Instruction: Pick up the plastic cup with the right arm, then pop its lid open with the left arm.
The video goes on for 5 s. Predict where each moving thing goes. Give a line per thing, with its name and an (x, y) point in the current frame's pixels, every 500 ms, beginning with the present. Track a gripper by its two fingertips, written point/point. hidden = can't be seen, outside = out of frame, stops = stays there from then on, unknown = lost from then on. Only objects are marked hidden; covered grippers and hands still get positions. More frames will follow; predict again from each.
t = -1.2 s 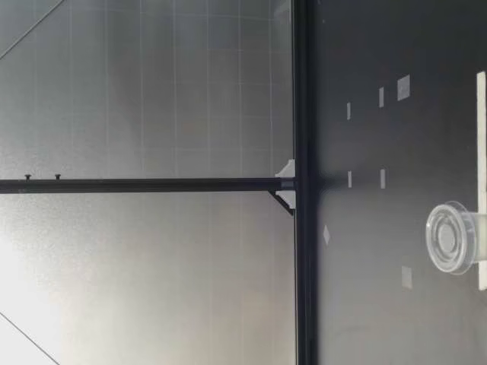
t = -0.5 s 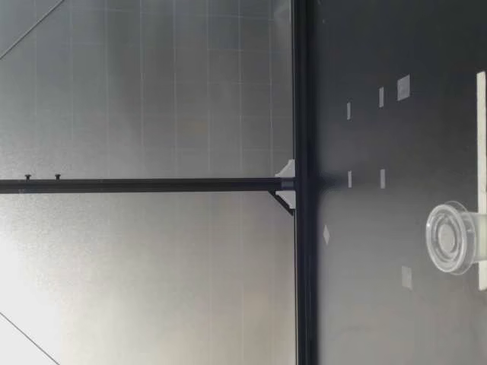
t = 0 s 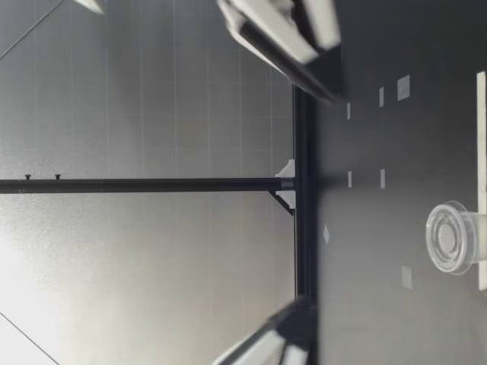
clear plastic cup: (462, 237) (462, 237) (462, 237) (462, 238) (462, 240) (466, 241) (466, 243) (457, 224) (203, 122) (197, 128) (210, 147)
clear plastic lid: (449, 238) (449, 238) (449, 238) (449, 239) (451, 245) (462, 261) (463, 264) (454, 243) (187, 131) (181, 138) (192, 155)
left gripper: (310, 302)/(303, 298) (376, 276)/(369, 271) (406, 269)/(399, 265) (433, 261)/(425, 257) (447, 266)/(439, 263) (459, 274)/(451, 269) (459, 274)/(451, 269) (388, 281)/(380, 277) (252, 275)/(262, 278) (210, 223)/(236, 221) (165, 213)/(250, 200)
right gripper: (339, 94)/(330, 103) (440, 155)/(410, 158) (473, 180)/(439, 179) (485, 200)/(450, 194) (485, 216)/(462, 206) (485, 224)/(463, 217) (485, 235)/(460, 224) (485, 208)/(449, 195) (240, 111)/(224, 111) (239, 118)/(221, 116) (253, 137)/(231, 133)

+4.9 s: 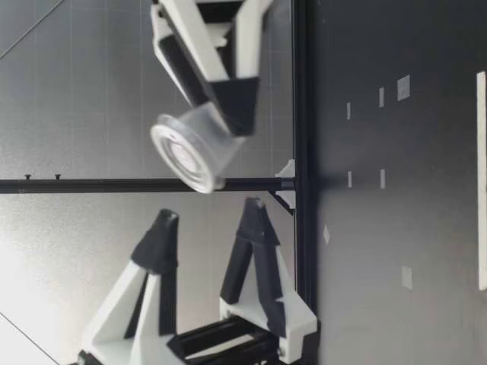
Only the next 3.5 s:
clear plastic cup: (202, 145) (242, 154) (290, 151) (172, 125) (114, 103) (128, 105) stops
clear plastic lid: (186, 155) (216, 156) (2, 321) hidden hidden hidden hidden hidden
left gripper: (170, 213)/(254, 200) (145, 213)/(236, 199) (53, 252)/(161, 219) (111, 301)/(163, 258) (175, 329)/(181, 286) stops
right gripper: (243, 133)/(222, 130) (291, 152)/(268, 146) (343, 145)/(315, 140) (215, 130)/(212, 133) (145, 114)/(163, 128) (159, 115)/(175, 128) stops

